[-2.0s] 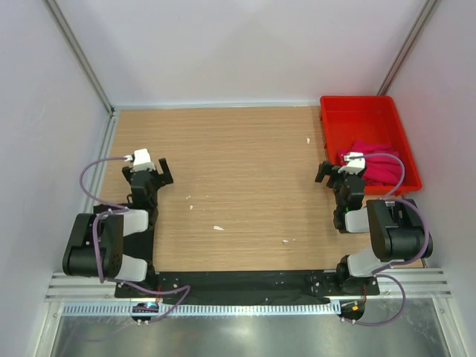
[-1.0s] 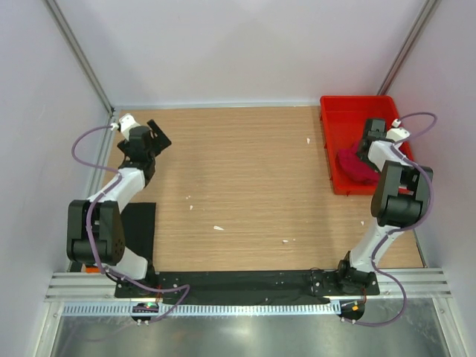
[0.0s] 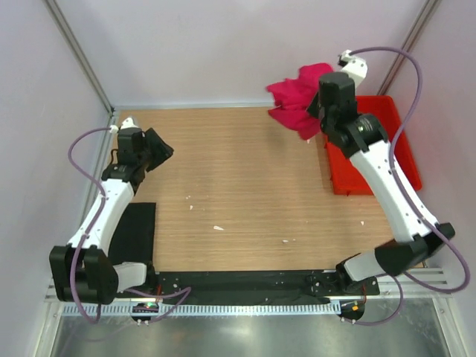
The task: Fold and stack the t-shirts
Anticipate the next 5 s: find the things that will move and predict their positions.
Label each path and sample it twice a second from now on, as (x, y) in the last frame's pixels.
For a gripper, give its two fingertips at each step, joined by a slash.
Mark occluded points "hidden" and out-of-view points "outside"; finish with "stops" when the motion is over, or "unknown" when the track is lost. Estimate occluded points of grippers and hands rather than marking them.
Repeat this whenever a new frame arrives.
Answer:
pink t-shirt: (303, 100) (266, 215) (266, 216) (266, 216) (263, 204) (253, 166) (251, 169) (250, 172) (248, 177) (243, 190) (238, 201)
robot's left gripper: (160, 157)/(171, 149) (188, 180)/(204, 176) (214, 220)/(230, 218) (219, 227)/(228, 227) (214, 191)/(214, 191) (159, 124)/(159, 124) (85, 98)/(85, 98) (55, 96)/(55, 96) (153, 150)/(153, 150) (182, 191)/(187, 191) (183, 179)/(200, 179)
robot's right gripper: (318, 99)/(320, 100) (286, 185)/(311, 188) (283, 205)/(299, 207) (283, 207)/(290, 208) (295, 187)/(295, 187) (326, 129)/(326, 129) (356, 106)/(356, 106) (391, 105)/(391, 105) (301, 40)/(301, 40) (275, 132)/(296, 131) (288, 193)/(305, 194)

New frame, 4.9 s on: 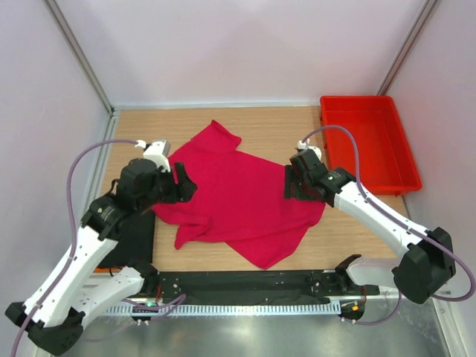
pink t-shirt: (238, 201) (238, 201) (236, 198) (233, 194) (231, 192) (231, 192) (227, 182) (225, 173) (225, 169) stops
robot's left gripper: (180, 185)/(197, 185) (200, 172)/(205, 171) (196, 166)/(200, 163) (183, 152)/(188, 147) (191, 143)/(197, 138) (198, 147)/(203, 142) (188, 143)/(192, 138) (179, 141)/(183, 136) (193, 137)/(197, 133) (194, 143)/(198, 139) (194, 144)/(198, 140)
robot's right gripper: (286, 194)/(304, 195) (296, 184)/(311, 187) (283, 174)/(297, 176) (265, 135)/(281, 137) (291, 152)/(302, 154) (295, 171)/(306, 172) (297, 157)/(297, 157) (296, 125)/(311, 125) (285, 140)/(291, 142) (285, 147)/(289, 148) (287, 147)/(287, 147)

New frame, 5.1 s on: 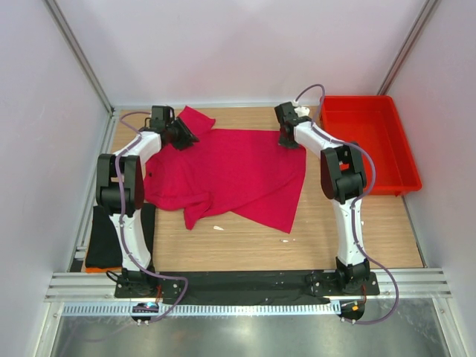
pink t-shirt: (225, 169) (225, 169) (225, 169) (225, 168) (227, 165) (233, 157) (239, 148) stops
robot's left gripper: (194, 144)/(198, 140) (194, 144)/(198, 141) (185, 152)/(191, 147) (182, 157)/(189, 153) (196, 144)/(202, 140) (206, 141)/(217, 136) (233, 158)/(245, 156) (230, 171)/(243, 171) (231, 166)/(242, 167) (231, 167)/(232, 167) (213, 156)/(213, 156)
robot's right gripper: (289, 147)/(289, 147) (295, 137)/(299, 139) (287, 128)/(305, 131) (274, 157)/(293, 159) (284, 145)/(303, 147) (287, 130)/(309, 131) (286, 161)/(309, 164) (295, 185)/(319, 188) (297, 190)/(319, 194) (304, 195)/(314, 197) (300, 188)/(300, 188)

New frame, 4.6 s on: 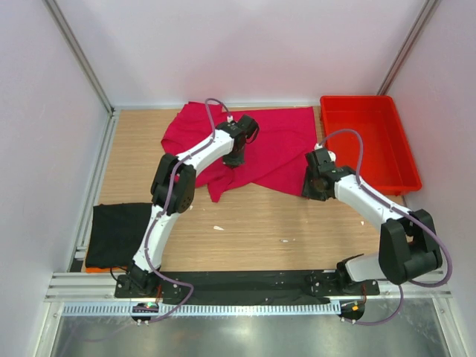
pink t-shirt: (239, 147) (239, 148) (239, 151) (237, 155) (234, 159) stops
robot's left gripper: (231, 167)/(231, 167) (209, 156)/(209, 156) (182, 187)/(182, 187) (178, 216)/(178, 216) (174, 217)/(191, 210) (178, 187)/(190, 180) (172, 178)/(181, 170) (173, 182)/(179, 177) (167, 178)/(178, 171) (165, 188)/(172, 183) (180, 236)/(186, 231)
robot's right gripper: (304, 196)/(312, 197) (299, 188)/(299, 188) (300, 189)/(300, 189) (331, 194)/(331, 194) (286, 178)/(304, 180) (285, 187)/(307, 188) (305, 199)/(329, 199) (285, 182)/(308, 183) (293, 186)/(318, 187) (306, 182)/(327, 187) (307, 191)/(328, 196)

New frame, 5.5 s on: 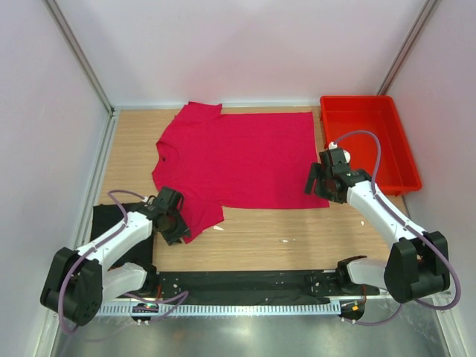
robot's left gripper: (182, 240)/(188, 236) (187, 236)/(190, 234) (181, 224)/(181, 224) (178, 218)/(178, 218) (176, 215)/(176, 215) (175, 215)/(175, 215) (167, 213)/(167, 213) (170, 216)/(170, 216) (181, 181)/(181, 181) (175, 162)/(175, 162) (175, 151)/(175, 151)
robot's right gripper: (308, 192)/(328, 198) (308, 192)/(328, 198) (312, 196)/(328, 202) (320, 206)/(329, 213) (321, 205)/(329, 211) (325, 202)/(327, 203) (315, 210)/(315, 210) (320, 215)/(320, 215) (317, 196)/(318, 196) (312, 181)/(312, 181) (312, 172)/(312, 172)

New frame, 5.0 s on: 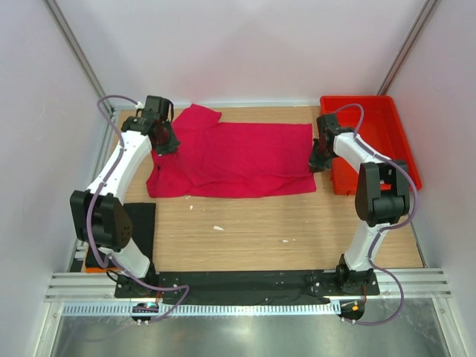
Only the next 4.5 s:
robot's left gripper: (174, 151)/(174, 151) (176, 146)/(176, 146) (181, 139)/(181, 139) (180, 139)/(181, 138) (155, 164)/(167, 158) (146, 183)/(156, 177) (148, 186)/(155, 183) (150, 187)/(155, 185) (153, 186)/(153, 186) (152, 180)/(152, 180)
robot's right gripper: (312, 172)/(312, 172) (313, 171)/(313, 171) (313, 170)/(314, 170) (313, 169)/(315, 169) (308, 171)/(324, 177) (300, 185)/(315, 190) (303, 186)/(314, 189) (303, 185)/(313, 189) (304, 182)/(314, 186) (307, 185)/(315, 188)

